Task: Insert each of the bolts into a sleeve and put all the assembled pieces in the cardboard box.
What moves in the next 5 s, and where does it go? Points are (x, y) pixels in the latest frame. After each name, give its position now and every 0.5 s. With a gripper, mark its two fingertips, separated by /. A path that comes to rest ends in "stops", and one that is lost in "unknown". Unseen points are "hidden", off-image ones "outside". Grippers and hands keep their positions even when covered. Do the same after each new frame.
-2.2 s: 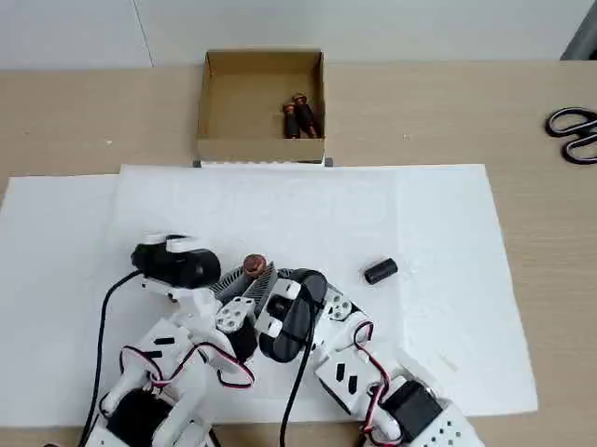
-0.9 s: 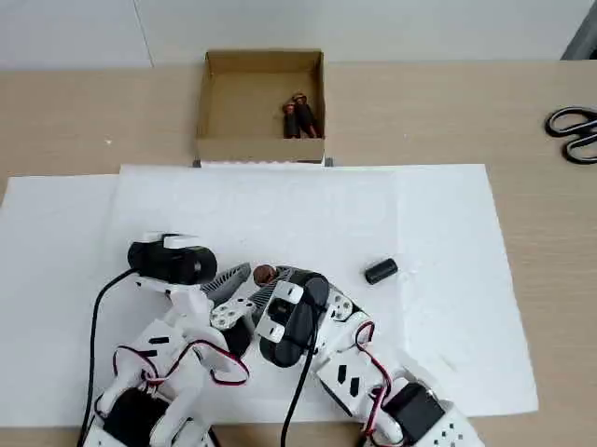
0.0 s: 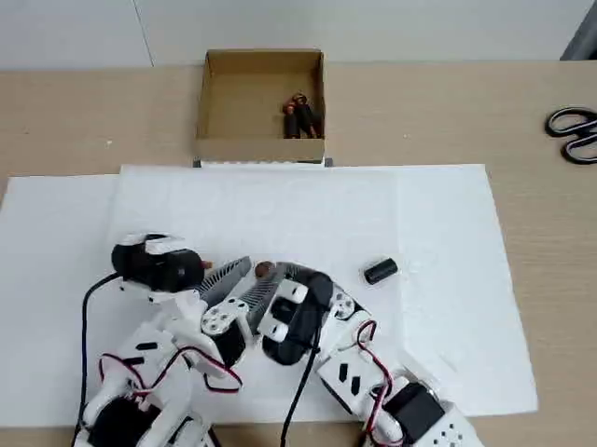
copper bolt: (270, 284) (280, 280) (338, 255) (344, 221) (351, 187) (340, 135) (309, 87) (288, 95) (268, 119) (272, 118) (278, 115)
black sleeve: hidden (280, 281) (338, 255) (344, 221) (351, 186) (340, 134) (309, 86) (288, 95) (268, 122) (271, 123) hidden
left gripper: (248, 258)/(282, 266) (215, 250)/(224, 250) (196, 265)/(205, 266) stops
right gripper: (261, 287)/(278, 264) (273, 279)/(289, 259) (326, 251)/(348, 247) (332, 221)/(354, 216) (337, 190)/(361, 185) (326, 140)/(349, 135) (296, 93)/(318, 86) (277, 98)/(301, 91) (264, 115)/(290, 109) (273, 135)/(301, 130) (290, 177)/(316, 167)

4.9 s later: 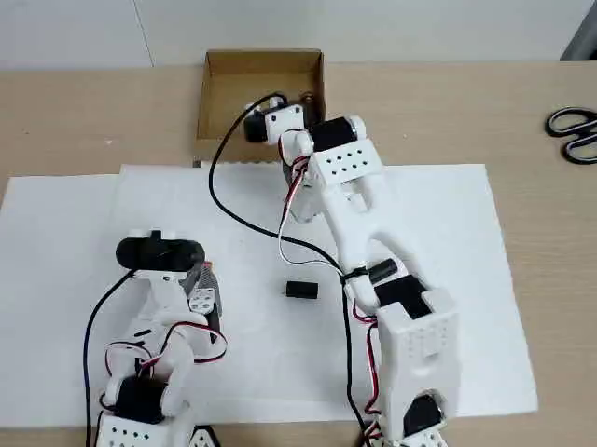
right gripper: (286, 173)/(312, 164) (304, 190)/(328, 180) (327, 244)/(350, 230) (342, 264)/(364, 246) (355, 274)/(375, 254) (359, 269)/(386, 252) (358, 268)/(391, 257) (360, 264)/(396, 265) (365, 255)/(395, 273) (363, 263)/(390, 284) (366, 264)/(387, 284)

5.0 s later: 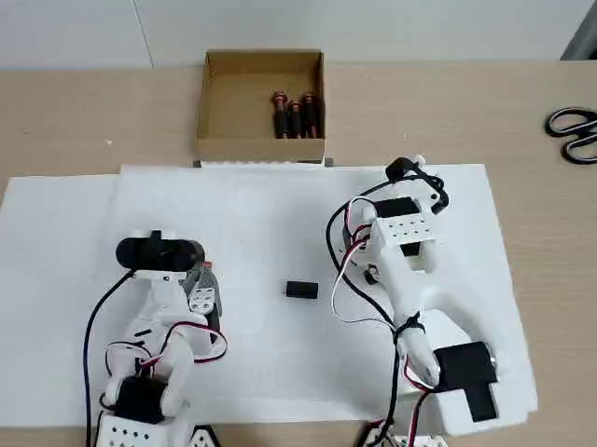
black sleeve: (301, 290) (294, 282) stops
left gripper: (198, 264)/(207, 265) (198, 264)/(207, 265) (198, 264)/(207, 265) (198, 264)/(207, 265) (196, 258)/(205, 259) (164, 245)/(174, 246) (136, 226)/(154, 219) (121, 241)/(144, 229) (114, 265)/(138, 247) (119, 272)/(142, 254) (121, 275)/(143, 256)
right gripper: (366, 264)/(387, 284) (367, 257)/(385, 278) (367, 255)/(385, 273) (365, 248)/(386, 255) (365, 257)/(386, 252) (375, 261)/(395, 252) (378, 261)/(397, 251) (383, 260)/(403, 252) (389, 261)/(409, 253) stops

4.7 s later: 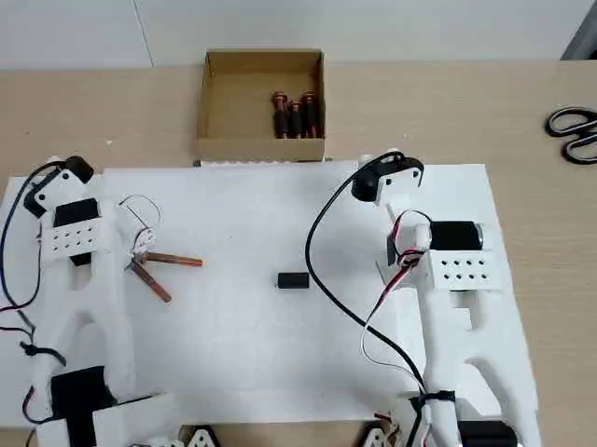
black sleeve: hidden hidden hidden hidden hidden hidden hidden (341, 245) (299, 262) (267, 276) (268, 278)
copper bolt: (146, 277) (146, 277) (146, 277) (138, 267) (130, 257) (124, 243) (130, 212) (153, 213) (191, 231) (216, 239) (225, 243)
left gripper: (119, 272)/(143, 253) (122, 277)/(143, 258) (118, 281)/(141, 261) (115, 269)/(134, 251) (112, 256)/(128, 242) (111, 239)/(125, 228) (119, 204)/(137, 196) (140, 203)/(161, 195) (176, 220)/(197, 211) (200, 227)/(221, 219) (208, 232)/(230, 224)
right gripper: (387, 264)/(408, 256) (387, 264)/(408, 256) (387, 264)/(408, 256) (388, 263)/(409, 256) (389, 263)/(410, 255) (387, 261)/(407, 253) (371, 251)/(392, 244) (341, 251)/(363, 241) (288, 270)/(310, 254) (256, 282)/(277, 265) (257, 285)/(278, 267)

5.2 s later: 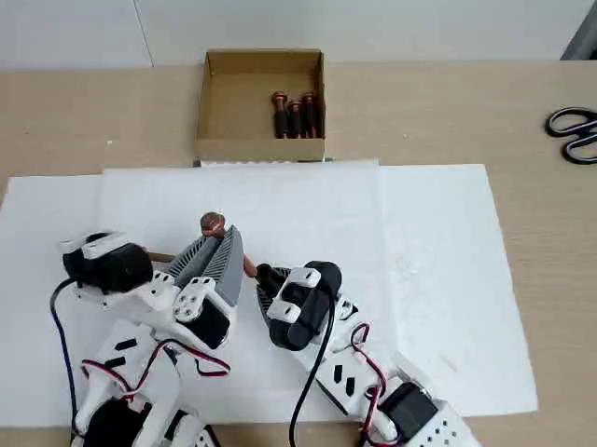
black sleeve: (269, 278) (266, 279) (264, 280) (263, 282) (263, 283) (263, 284) (264, 283) (279, 275) (304, 262) (329, 249) (335, 212)
copper bolt: (229, 245) (231, 246) (233, 248) (242, 258) (248, 270) (255, 277) (261, 281) (279, 275) (305, 261) (330, 248) (336, 212)
left gripper: (212, 234)/(233, 226) (214, 236)/(235, 228) (216, 238)/(236, 230) (225, 249)/(245, 242) (233, 262)/(254, 257) (238, 267)/(263, 266) (241, 267)/(273, 271) (225, 266)/(255, 272) (199, 266)/(218, 269) (172, 265)/(181, 267) (172, 267)/(181, 269)
right gripper: (257, 286)/(278, 268) (255, 286)/(275, 268) (252, 286)/(272, 267) (251, 287)/(270, 269) (251, 289)/(268, 270) (252, 289)/(269, 270) (253, 288)/(271, 268) (269, 280)/(288, 261) (294, 267)/(314, 251) (319, 254)/(340, 241) (323, 218)/(346, 206)

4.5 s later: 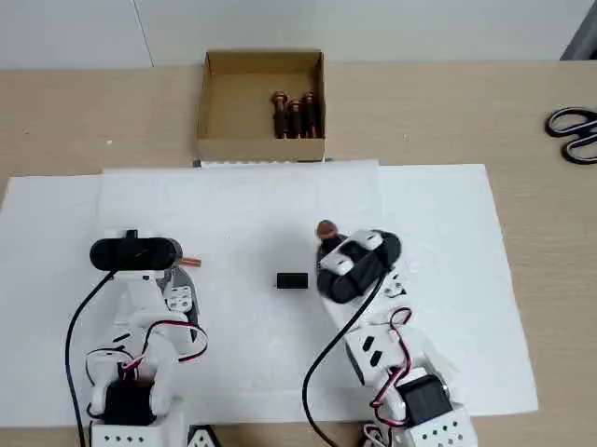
copper bolt: (281, 115) (281, 115) (281, 115) (278, 115) (274, 115) (270, 115) stops
black sleeve: (281, 122) (281, 122) (281, 122) (278, 122) (274, 122) (270, 122) stops
black sleeve: (329, 249) (335, 212) (340, 176) hidden hidden hidden hidden (297, 109) stops
copper bolt: (330, 248) (336, 212) (341, 177) hidden hidden hidden hidden (297, 115) stops
assembled bolt and sleeve: (296, 121) (296, 121) (296, 121) hidden hidden hidden hidden (284, 120) stops
left gripper: (172, 265)/(181, 267) (172, 267)/(181, 269) (172, 269)/(181, 270) (172, 269)/(181, 271) (172, 269)/(181, 271) (173, 269)/(182, 271) (172, 269)/(181, 271) (172, 269)/(181, 271) (172, 269)/(181, 271) (165, 269)/(174, 271) (151, 271)/(160, 272)
right gripper: (319, 254)/(340, 241) (323, 218)/(346, 206) (327, 182)/(351, 171) (319, 154)/(342, 144) (302, 131)/(325, 123) (286, 109)/(308, 101) (277, 106)/(307, 96) (287, 118)/(317, 111) (297, 134)/(323, 120) (300, 194)/(316, 173) (295, 267)/(305, 241)

